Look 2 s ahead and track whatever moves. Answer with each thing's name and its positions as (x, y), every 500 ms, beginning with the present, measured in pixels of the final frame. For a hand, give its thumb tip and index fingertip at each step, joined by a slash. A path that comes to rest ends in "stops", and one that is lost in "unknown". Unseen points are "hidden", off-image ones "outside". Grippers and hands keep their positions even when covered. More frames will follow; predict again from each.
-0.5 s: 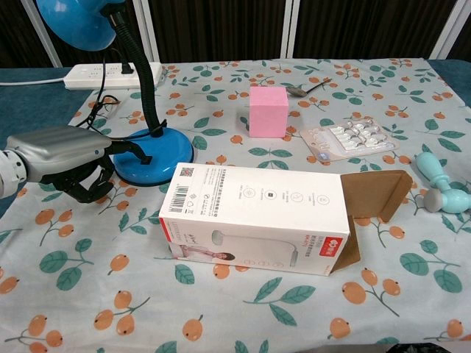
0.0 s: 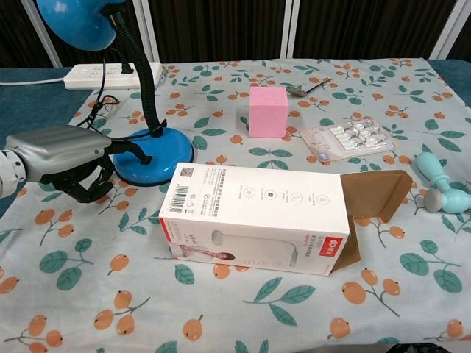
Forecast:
left robot hand: (111, 185)/(146, 161) (112, 185)/(146, 161) (112, 186)/(146, 162) (110, 188)/(145, 162) (88, 169)/(129, 119)

